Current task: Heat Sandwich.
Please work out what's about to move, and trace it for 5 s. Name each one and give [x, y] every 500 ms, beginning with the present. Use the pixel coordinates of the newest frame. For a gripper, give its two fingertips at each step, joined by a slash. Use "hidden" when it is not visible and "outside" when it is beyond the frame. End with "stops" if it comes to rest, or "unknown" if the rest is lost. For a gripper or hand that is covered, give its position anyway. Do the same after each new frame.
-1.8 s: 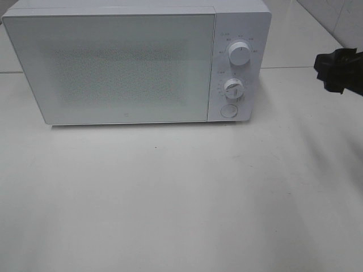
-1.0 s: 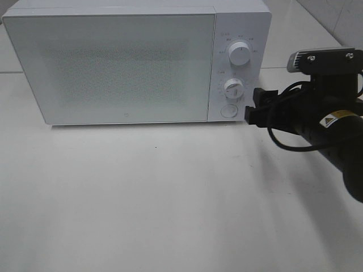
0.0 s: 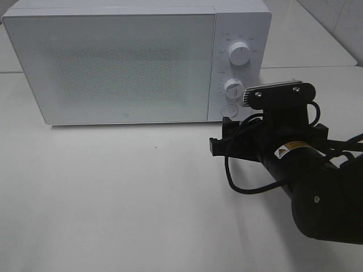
black robot gripper: [247, 128]/[250, 128] [248, 127]/[250, 129] [250, 125]/[251, 128] [248, 129]/[248, 132] [245, 136]/[245, 139] [239, 126]/[239, 129] [235, 117]/[235, 120] [232, 113]/[232, 116] [231, 111]/[231, 114] stops

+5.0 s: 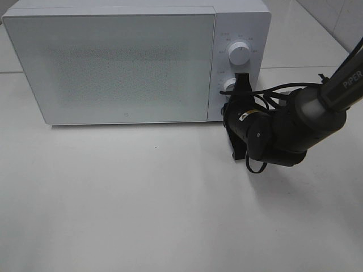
white microwave door: [117, 69] [101, 97] [66, 122] [51, 132] stops
black robot gripper: [229, 109]/[229, 112] [228, 108]/[228, 111] [228, 108]/[228, 111] [228, 108]/[228, 111] [229, 109]/[229, 112] [230, 110]/[230, 113] [232, 114]/[232, 116] [235, 122]/[237, 123] [244, 129]/[247, 130] [266, 134]/[271, 134] [270, 144]/[278, 131]

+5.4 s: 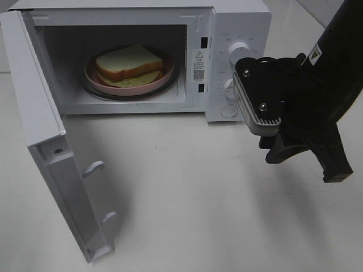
black robot gripper: [269, 161]/[280, 127] [269, 170]/[278, 119] [260, 159]/[267, 107] [220, 137]/[226, 89] [185, 121]/[190, 76] [167, 113]/[172, 71] [152, 105]/[157, 67] [143, 97]/[147, 64] [142, 100]/[146, 71] [142, 96]/[145, 78] [142, 93]/[143, 85]

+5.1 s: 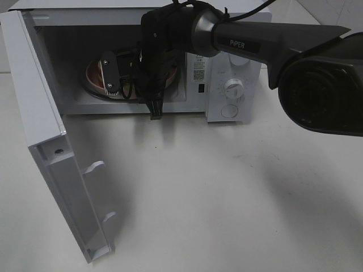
pink plate with sandwich: [131, 73] [135, 75] [138, 79] [138, 85] [137, 91] [143, 100] [172, 120] [201, 139] [235, 139] [270, 133] [306, 124]
black robot gripper: [142, 92]/[143, 86] [148, 94]/[149, 88] [159, 96]/[159, 90] [164, 100]/[164, 95] [169, 105]/[169, 99] [179, 114]/[180, 107] [210, 139]/[212, 131] [242, 164]/[245, 156] [278, 171]/[280, 162] [307, 172]/[308, 164] outside

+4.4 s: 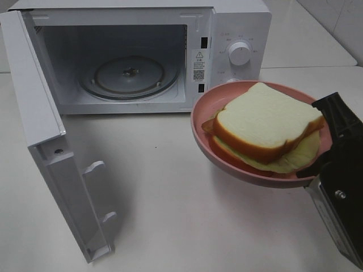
pink plate with sandwich: [263, 134] [299, 126] [334, 117] [362, 109] hidden hidden hidden hidden hidden hidden hidden
black robot gripper: [307, 172]/[308, 164] outside outside outside outside outside outside outside [362, 162]/[362, 156] [357, 171]/[360, 165] [344, 180]/[348, 175]

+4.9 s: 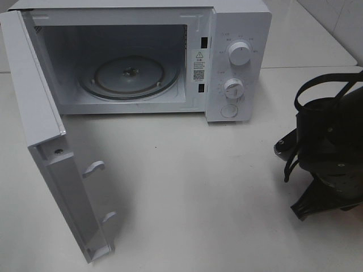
black robot gripper: [345, 178]/[349, 173] [338, 186]/[343, 181] [332, 195]/[338, 187] [328, 204]/[341, 185] [324, 214]/[344, 184] outside outside outside outside outside outside

